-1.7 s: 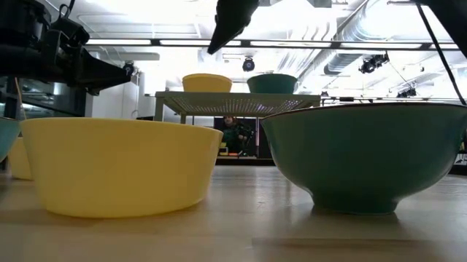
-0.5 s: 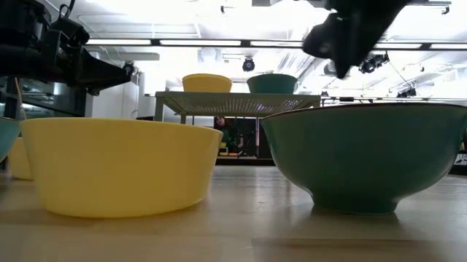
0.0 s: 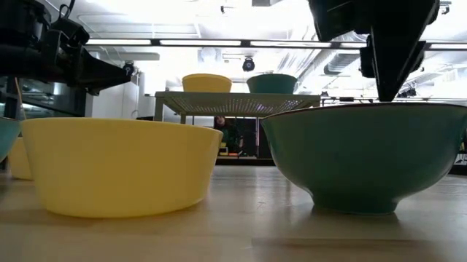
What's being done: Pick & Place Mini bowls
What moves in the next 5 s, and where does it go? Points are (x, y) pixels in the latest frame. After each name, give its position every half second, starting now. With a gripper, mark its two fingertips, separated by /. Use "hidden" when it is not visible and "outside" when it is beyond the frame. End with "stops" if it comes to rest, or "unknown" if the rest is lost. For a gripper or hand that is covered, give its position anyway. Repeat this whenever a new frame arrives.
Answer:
green ceramic bowl: (365, 156) (365, 156) (365, 156) (365, 156) (364, 136) (362, 85) (360, 34) (335, 31) (304, 42) (273, 52) (270, 69)
robot's right gripper: (388, 84)/(387, 96) (383, 119)/(389, 129) (381, 139)/(390, 148) (379, 155)/(389, 164) (385, 159)/(386, 160) (374, 125)/(374, 125) (365, 63)/(365, 63) (325, 26)/(325, 26) (293, 38)/(293, 39) (280, 59)/(280, 59) (283, 75)/(284, 75)

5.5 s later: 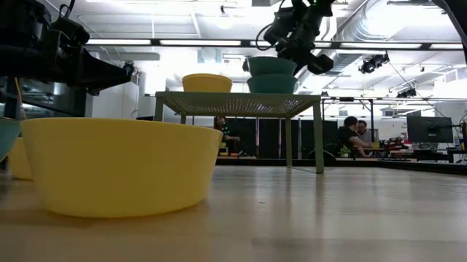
green ceramic bowl: (272, 71) (274, 74) (273, 77) (273, 80) stops
robot's right gripper: (286, 79)/(287, 79) (288, 81)/(288, 82) (288, 81)/(290, 82) (288, 81)/(290, 82) (286, 80)/(291, 83) (286, 76)/(291, 79) (299, 70)/(300, 70) (292, 75)/(292, 75) (296, 81)/(296, 81) (291, 78)/(291, 78) (296, 72)/(296, 72)

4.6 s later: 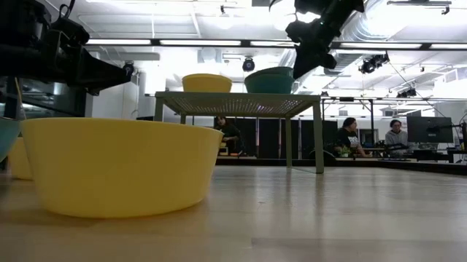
robot's right gripper: (291, 78)/(291, 78) (295, 65)/(295, 65) (307, 47)/(307, 47) (329, 44)/(329, 44) (362, 41)/(362, 41) (378, 32)/(378, 32) (379, 37)/(379, 37) (375, 55)/(375, 55) (369, 61)/(369, 61) stops

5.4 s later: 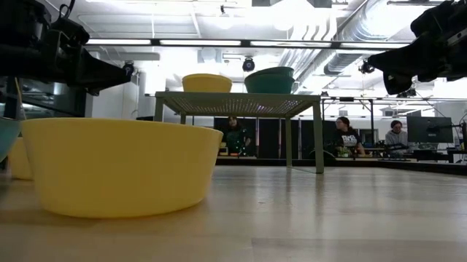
yellow plastic bowl: (58, 156) (58, 156) (58, 156) (58, 156) (58, 156) (58, 156) (58, 156) (55, 157) (47, 157) (59, 134) (119, 78)
robot's left gripper: (130, 80)/(126, 76) (129, 80)/(126, 76) (121, 54)/(116, 50) (117, 76)/(108, 69) (79, 122)/(67, 116) (79, 130)/(72, 129) (60, 150)/(51, 150) (63, 152)/(54, 151) (61, 151)/(61, 151) (73, 130)/(73, 130) (113, 78)/(113, 78)

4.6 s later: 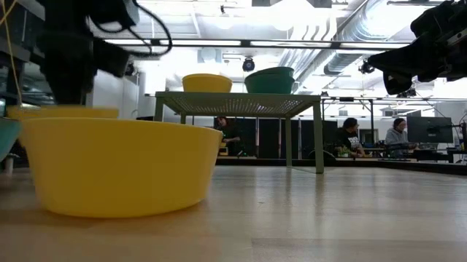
yellow plastic bowl: (63, 128) (134, 66) (184, 44) (205, 55) (206, 70) (207, 78) (207, 80) stops
robot's left gripper: (76, 120)/(76, 120) (129, 66)/(129, 66) (178, 42)/(178, 42) (194, 57)/(194, 57) (197, 74)/(197, 74) (193, 82)/(193, 82) (193, 83)/(196, 81) (191, 82)/(195, 79) (180, 58)/(181, 54) (163, 18)/(153, 15) (127, 44)/(110, 42)

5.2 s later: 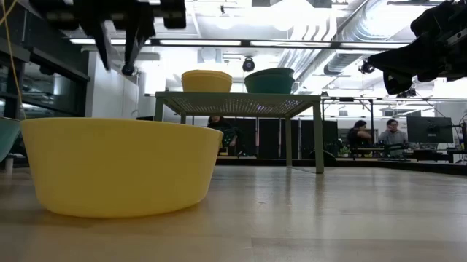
green ceramic bowl: hidden hidden hidden hidden hidden (194, 97) (234, 29) (265, 15) (268, 40) (268, 55) (270, 70)
robot's left gripper: (128, 69)/(111, 70) (137, 127)/(122, 130) (139, 148)/(124, 152) (139, 151)/(129, 154) (136, 152)/(135, 152) (156, 115)/(155, 115) (210, 31)/(210, 32) (256, 21)/(256, 21) (266, 39)/(266, 39) (261, 60)/(261, 60) (264, 74)/(264, 74)

